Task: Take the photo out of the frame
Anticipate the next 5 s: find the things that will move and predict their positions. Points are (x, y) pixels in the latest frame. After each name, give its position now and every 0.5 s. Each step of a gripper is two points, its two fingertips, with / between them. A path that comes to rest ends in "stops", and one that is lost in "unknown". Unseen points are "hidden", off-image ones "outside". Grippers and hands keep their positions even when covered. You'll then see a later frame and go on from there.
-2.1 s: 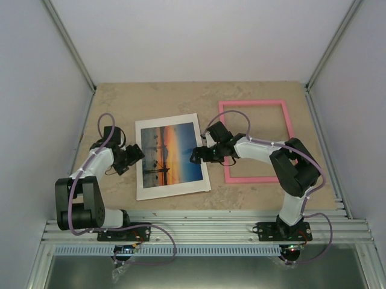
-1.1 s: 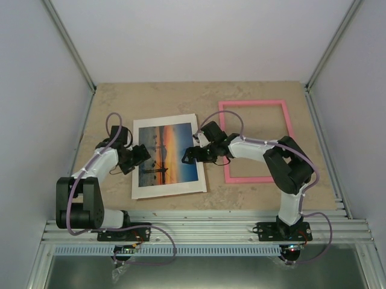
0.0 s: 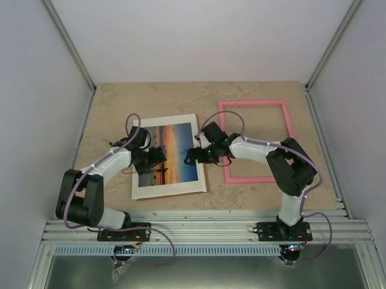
sunset photo: (169, 156) (169, 156) (169, 156) (169, 156) (169, 156) (168, 156) (167, 155) (165, 154) (162, 152) stops
white mat border: (168, 155) (166, 155) (164, 155) (163, 155) (163, 155) (163, 155) (162, 154) (161, 153) (159, 151) stops
robot's left gripper: (150, 168)/(166, 159) (155, 169)/(171, 160) (160, 169)/(177, 162) (159, 176)/(177, 168) stops
robot's right gripper: (185, 162)/(201, 161) (182, 162)/(198, 161) (184, 165)/(200, 164) (198, 184)/(213, 186) (195, 183)/(208, 186) (195, 185)/(208, 189) (192, 184)/(205, 188) (189, 181)/(202, 187) (187, 176)/(199, 183) (190, 179)/(197, 183) (195, 180)/(195, 180)

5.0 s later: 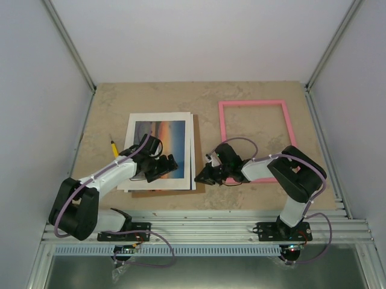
sunset photo: (160, 152) (160, 152) (160, 152) (160, 152) (160, 152) (160, 152) (160, 152) (160, 152) (162, 150) (178, 146) (187, 145)
white mat border: (157, 150) (157, 150) (157, 150) (157, 150) (157, 150) (156, 150) (156, 150) (156, 150) (157, 148) (165, 146) (166, 146)
robot's left gripper: (161, 176)/(178, 167) (161, 178)/(178, 169) (160, 176)/(178, 168) (150, 171)/(170, 163) (150, 172)/(169, 164) (150, 173)/(169, 165) (150, 174)/(169, 166) (153, 176)/(171, 168) (153, 176)/(171, 167) stops
robot's right gripper: (195, 180)/(196, 180) (192, 177)/(196, 179) (188, 176)/(195, 178) (191, 184)/(200, 187) (188, 186)/(197, 191) (186, 186)/(195, 192) (187, 180)/(194, 186) (185, 169)/(191, 175) (190, 167)/(190, 167) (209, 160)/(209, 160) (208, 158)/(212, 160)

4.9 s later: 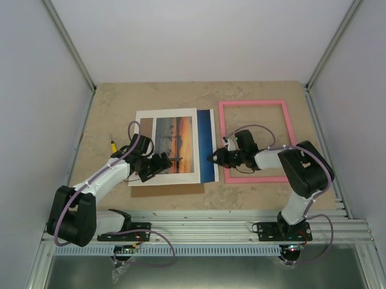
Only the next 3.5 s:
sunset photo: (185, 146) (203, 134) (214, 126) (196, 142) (185, 160) (182, 162) stops
white mat border: (165, 146) (169, 144) stops
robot's left gripper: (155, 174)/(172, 165) (155, 173)/(173, 163) (151, 156)/(169, 148) (136, 132)/(157, 125) (116, 132)/(139, 124) (118, 138)/(142, 129) (117, 138)/(140, 128) (88, 134)/(111, 119)
robot's right gripper: (208, 159)/(213, 161) (217, 147)/(217, 147) (234, 121)/(234, 121) (211, 139)/(211, 138) (205, 159)/(205, 159) (205, 141)/(205, 141) (204, 133)/(214, 116) (260, 106)/(287, 102)

